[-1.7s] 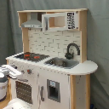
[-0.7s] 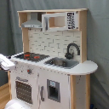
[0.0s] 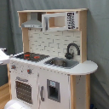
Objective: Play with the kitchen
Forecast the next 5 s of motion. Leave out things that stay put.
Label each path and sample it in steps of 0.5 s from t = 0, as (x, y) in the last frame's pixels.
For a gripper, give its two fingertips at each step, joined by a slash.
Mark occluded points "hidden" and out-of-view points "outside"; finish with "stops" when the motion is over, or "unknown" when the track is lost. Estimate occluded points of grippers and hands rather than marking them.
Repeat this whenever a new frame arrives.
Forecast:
gripper: (7, 51)/(13, 56) (4, 45)/(9, 51) (0, 41)/(6, 47) outside/(3, 45) outside/(2, 42) outside/(1, 35) outside outside outside/(4, 29) (7, 16)/(11, 29) (15, 16)/(19, 29)

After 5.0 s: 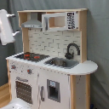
gripper: (15, 16)/(19, 29) (23, 16)/(27, 29) (32, 18)/(35, 31) (38, 23)/(40, 36) (44, 23)/(46, 36) (47, 26)/(47, 31) (48, 28)/(48, 28) (50, 26)/(50, 26) (53, 25)/(53, 25) (53, 25)/(53, 25) (51, 25)/(51, 25)

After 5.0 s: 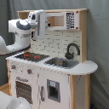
white toy microwave door: (60, 21) (60, 21) (60, 21) (61, 20) (62, 20) stops
gripper: (51, 25)/(51, 25) (50, 24)/(50, 24) (51, 23)/(51, 23) (49, 23)/(49, 23) (48, 25)/(48, 25) (47, 26)/(47, 26) (41, 22)/(41, 22) (38, 19)/(38, 25) (36, 16)/(38, 27) (29, 16)/(31, 26) (22, 20)/(25, 30)

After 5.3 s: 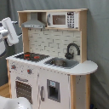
gripper: (18, 22)/(22, 33) (10, 29)/(15, 39) (2, 38)/(8, 47) outside/(4, 57) outside/(5, 66) (2, 63)/(8, 70) (5, 64)/(11, 72) (8, 65)/(13, 72) (10, 64)/(16, 72) (11, 63)/(16, 71) (11, 63)/(16, 70)

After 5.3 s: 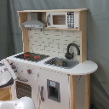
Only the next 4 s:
gripper: (14, 67)/(14, 67) (13, 67)/(13, 67) (13, 67)/(13, 67) (14, 67)/(14, 67) (14, 67)/(14, 67) (14, 67)/(14, 67) (13, 67)/(14, 67) (10, 68)/(17, 70) (6, 68)/(13, 70)

